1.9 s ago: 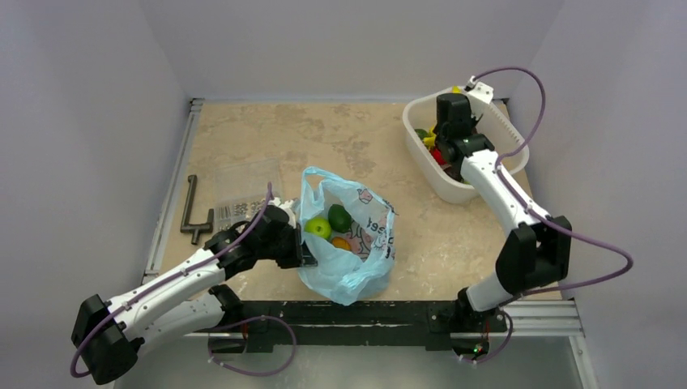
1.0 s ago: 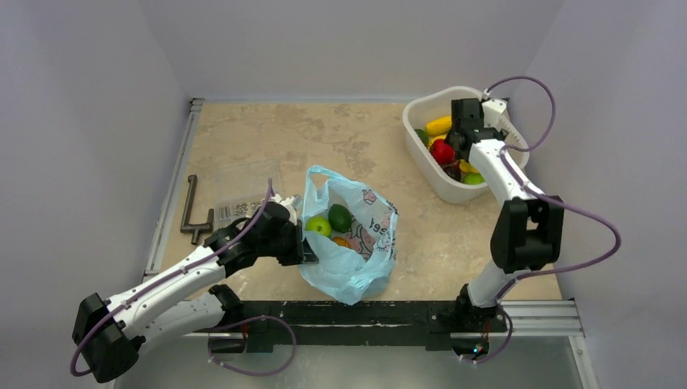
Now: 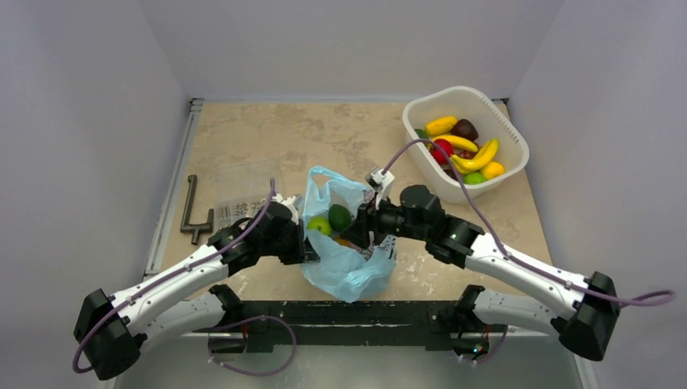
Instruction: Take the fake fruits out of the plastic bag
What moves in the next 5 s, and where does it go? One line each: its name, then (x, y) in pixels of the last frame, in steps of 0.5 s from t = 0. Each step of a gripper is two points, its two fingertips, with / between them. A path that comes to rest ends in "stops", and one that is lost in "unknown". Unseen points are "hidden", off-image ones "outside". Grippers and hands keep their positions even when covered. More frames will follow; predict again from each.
light blue plastic bag: (348, 237) (345, 251) (335, 261) (340, 250) (346, 238) stops
green apple: (319, 227) (321, 230) (319, 232) (323, 229) (327, 223) (329, 219) stops
orange-brown round fruit: (342, 245) (337, 247) (337, 247) (340, 245) hidden hidden hidden (349, 202) hidden hidden hidden
robot's left gripper: (318, 258)/(319, 258) (299, 270)/(325, 264) (306, 270)/(313, 267) (310, 264)/(311, 264) (316, 254)/(317, 253) (319, 257)/(319, 257) stops
robot's right gripper: (340, 234)/(350, 225) (330, 272)/(335, 268) (323, 276)/(327, 272) (340, 263)/(351, 256) (340, 238)/(357, 229) (339, 238)/(358, 228) (337, 232)/(352, 224) (342, 209)/(358, 201) (419, 136)/(438, 141) (449, 133)/(464, 138) (443, 141)/(465, 148)

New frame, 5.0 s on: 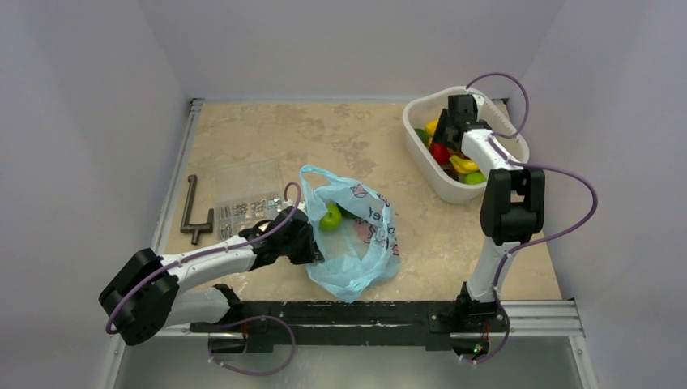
green apple: (330, 217) (330, 217) (331, 218) (332, 219) (333, 221) (333, 222) (331, 220) (328, 218) (334, 210) (355, 205) (418, 154)
robot's right gripper: (442, 141)/(465, 148) (439, 128)/(469, 137) (396, 179)/(422, 180) (369, 219)/(386, 211) (333, 242)/(350, 232) (320, 220)/(344, 212) (318, 217)/(339, 210) (314, 216)/(334, 209) (321, 217)/(338, 210) (342, 219)/(359, 210) (412, 153)/(436, 156)

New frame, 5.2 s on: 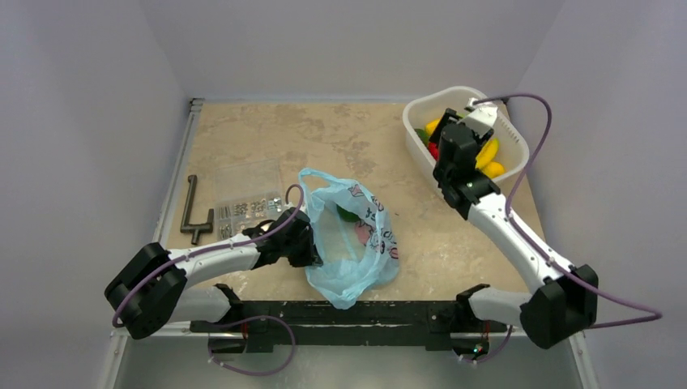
green apple: (455, 122) (443, 117) (431, 124) (427, 123) (432, 126) stops
robot's right gripper: (447, 124)/(468, 133) (438, 109)/(456, 117) (417, 118)/(433, 126) (412, 113)/(438, 123) (423, 107)/(452, 119) (388, 177)/(410, 178) (368, 232)/(382, 221) (329, 243)/(342, 233) (336, 219)/(355, 210) (336, 210)/(357, 202) (340, 207)/(354, 202)

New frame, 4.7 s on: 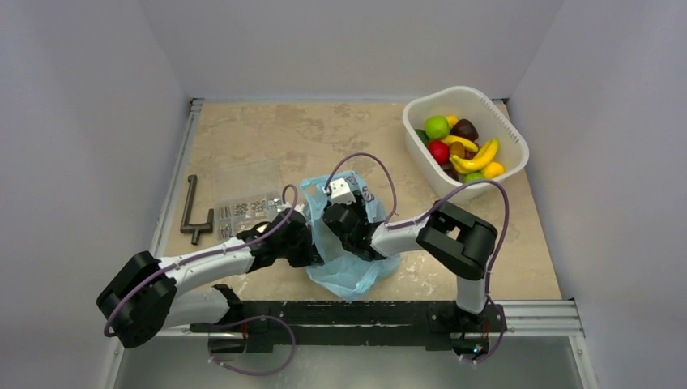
light blue plastic bag: (350, 235) (349, 237) (351, 241) (353, 238) (346, 235) (357, 233) (374, 239) (375, 248) (353, 239) stops
dark green avocado: hidden hidden (333, 220) (352, 174) hidden hidden hidden hidden hidden hidden (455, 129)
robot's left gripper: (322, 261)/(323, 261) (322, 261)/(322, 261) (322, 260)/(323, 260) (313, 256)/(330, 254) (294, 248)/(317, 246) (302, 240)/(331, 240) (333, 260)/(352, 263) (311, 235)/(341, 238) (293, 235)/(325, 240) (294, 243)/(325, 247) (287, 239)/(317, 247)
robot's right gripper: (339, 208)/(356, 202) (338, 206)/(352, 200) (335, 232)/(346, 223) (368, 163)/(384, 158) (443, 114)/(458, 119) (439, 122)/(453, 127) (435, 122)/(448, 126) (433, 122)/(447, 126) (432, 125)/(461, 133) (396, 136)/(429, 137) (387, 174)/(417, 168)

